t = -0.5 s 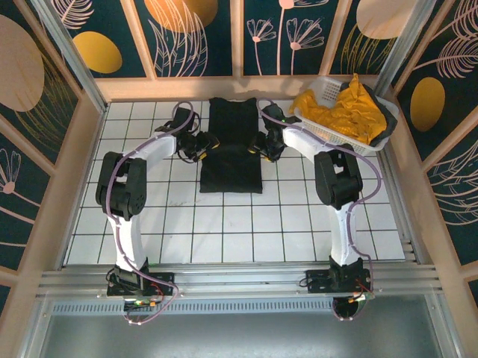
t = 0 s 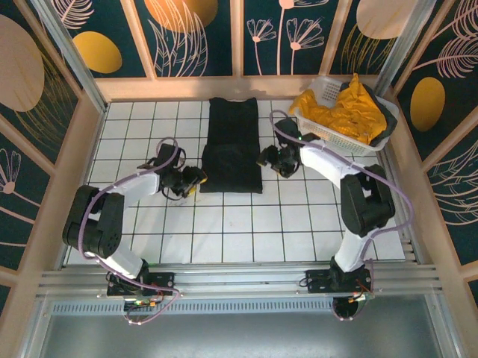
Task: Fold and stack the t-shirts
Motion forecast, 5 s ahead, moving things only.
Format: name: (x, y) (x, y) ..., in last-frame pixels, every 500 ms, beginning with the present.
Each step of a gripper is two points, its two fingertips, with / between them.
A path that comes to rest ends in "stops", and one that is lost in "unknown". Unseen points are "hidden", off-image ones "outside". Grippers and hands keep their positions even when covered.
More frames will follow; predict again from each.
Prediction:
black t-shirt: (232, 148) (234, 151) (237, 155) (238, 153) (238, 147) (238, 144) (241, 138) (242, 136) (242, 136) (239, 134) (210, 129)
robot's left gripper: (195, 188)/(204, 179) (203, 193)/(209, 185) (208, 185)/(208, 185) (209, 196)/(209, 196) (208, 151)/(208, 151) (215, 125)/(215, 125) (220, 117)/(220, 116) (205, 132)/(211, 121) (234, 169)/(239, 156) (243, 156)/(244, 150) (205, 144)/(205, 144)
robot's right gripper: (262, 164)/(276, 171) (255, 186)/(265, 193) (259, 188)/(259, 188) (265, 203)/(265, 203) (265, 159)/(265, 159) (266, 132)/(266, 132) (270, 124)/(271, 125) (274, 104)/(285, 117) (283, 141)/(295, 154) (286, 146)/(295, 161) (287, 146)/(296, 161)

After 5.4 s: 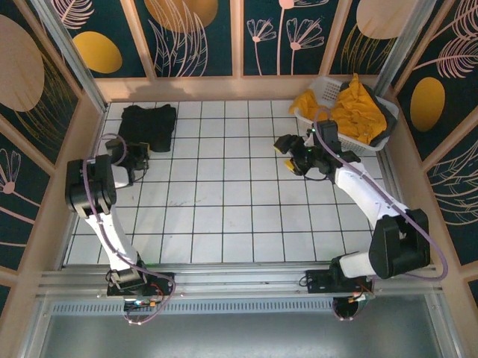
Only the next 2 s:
robot's left gripper: (148, 147)/(148, 147) (140, 154)/(141, 147) (115, 145)/(122, 122) (104, 185)/(124, 168) (108, 179)/(131, 166)
robot's right gripper: (275, 147)/(285, 161) (258, 140)/(266, 152) (299, 107)/(311, 125) (320, 151)/(344, 163) (324, 159)/(349, 165)

